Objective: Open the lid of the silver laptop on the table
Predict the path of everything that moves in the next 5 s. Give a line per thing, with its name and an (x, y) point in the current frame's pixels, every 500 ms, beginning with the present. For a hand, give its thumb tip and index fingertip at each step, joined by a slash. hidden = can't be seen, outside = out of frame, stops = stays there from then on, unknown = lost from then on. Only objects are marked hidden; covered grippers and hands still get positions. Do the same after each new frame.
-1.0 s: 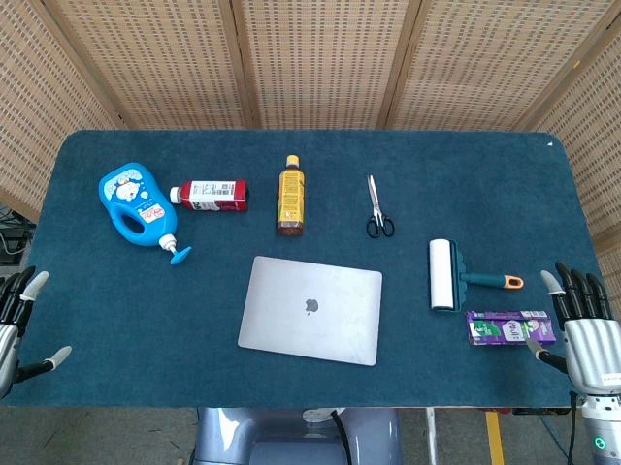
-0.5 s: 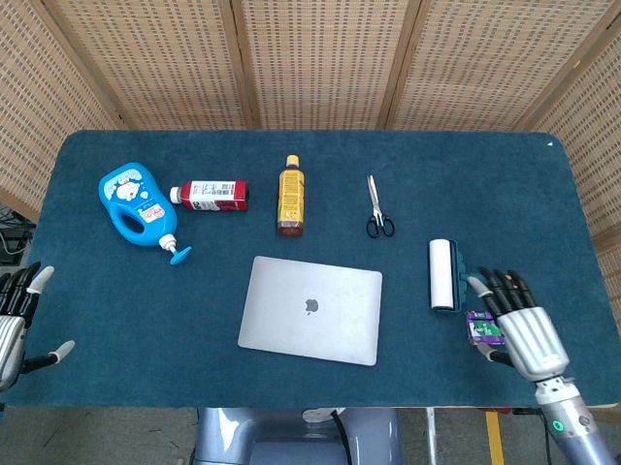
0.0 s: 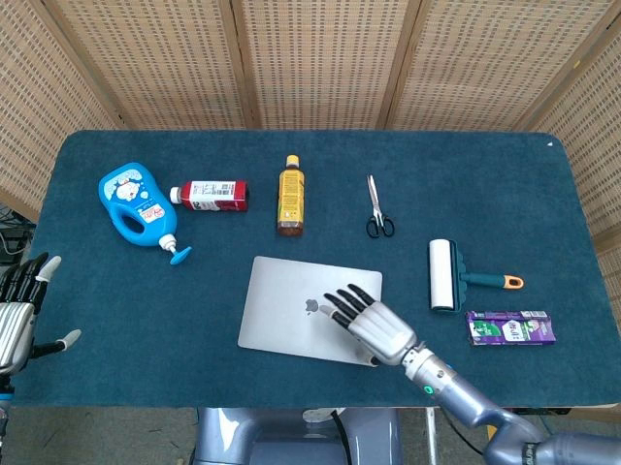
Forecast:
silver laptop: (310, 310) (310, 310) (310, 310) (310, 309) (312, 297) (319, 281) (324, 276) (325, 276) (325, 276) (327, 276) (334, 276)
left robot hand: (80, 332)/(59, 258) (77, 331)/(56, 258) (77, 332)/(56, 258) (77, 332)/(56, 258) (77, 333)/(57, 258) (80, 334)/(62, 259) (107, 331)/(105, 257) (179, 316)/(213, 292) (231, 322)/(254, 302) (254, 323)/(275, 309) (259, 325)/(280, 311)
right robot hand: (372, 360)/(320, 307) (317, 367)/(273, 324) (308, 366)/(265, 322) (304, 363)/(263, 320) (302, 343)/(265, 310) (316, 299)/(280, 256) (332, 274)/(295, 230) (333, 269)/(296, 223) (333, 268)/(295, 222) (337, 262)/(300, 216) (355, 248)/(318, 204)

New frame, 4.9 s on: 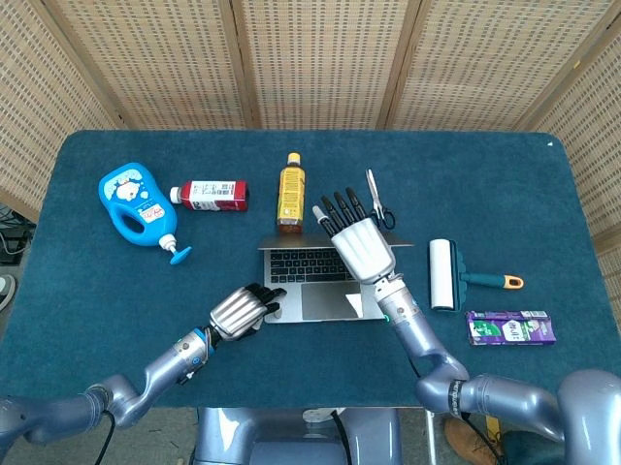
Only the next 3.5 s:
silver laptop: (333, 276) (340, 275) (340, 270) (339, 264) stops
left robot hand: (259, 325)/(280, 311) (260, 325)/(280, 312) (261, 325)/(281, 312) (262, 324)/(281, 312) (263, 324)/(281, 312) (264, 323)/(282, 311) (257, 323)/(278, 307) (212, 327)/(240, 276)
right robot hand: (350, 251)/(313, 207) (372, 237)/(338, 193) (390, 224)/(363, 177) (400, 213)/(381, 164) (408, 204)/(392, 153) (413, 197)/(400, 146) (408, 213)/(392, 155) (446, 245)/(434, 180)

